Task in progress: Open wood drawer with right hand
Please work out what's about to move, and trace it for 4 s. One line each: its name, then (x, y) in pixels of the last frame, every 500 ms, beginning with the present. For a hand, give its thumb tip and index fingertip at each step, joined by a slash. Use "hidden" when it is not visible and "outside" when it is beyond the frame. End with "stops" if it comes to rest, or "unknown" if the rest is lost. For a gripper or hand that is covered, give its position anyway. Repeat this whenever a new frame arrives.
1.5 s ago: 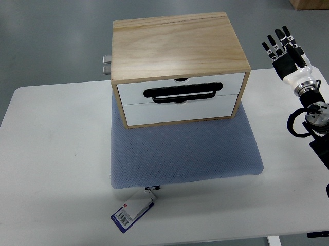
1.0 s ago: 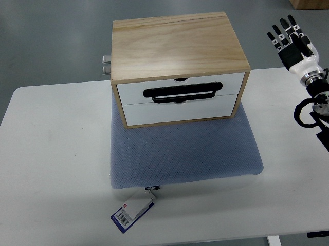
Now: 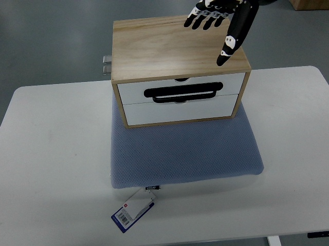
white-front wooden drawer with black handle: (181, 88) (181, 88) (181, 88) (181, 88) (184, 97) (186, 104) (187, 107) stops
black and white robot hand: (219, 64)/(186, 26) (159, 102)/(141, 67) (164, 116)/(148, 84) (186, 123)/(168, 94) (207, 140)/(181, 114) outside outside outside (290, 32)/(286, 10)

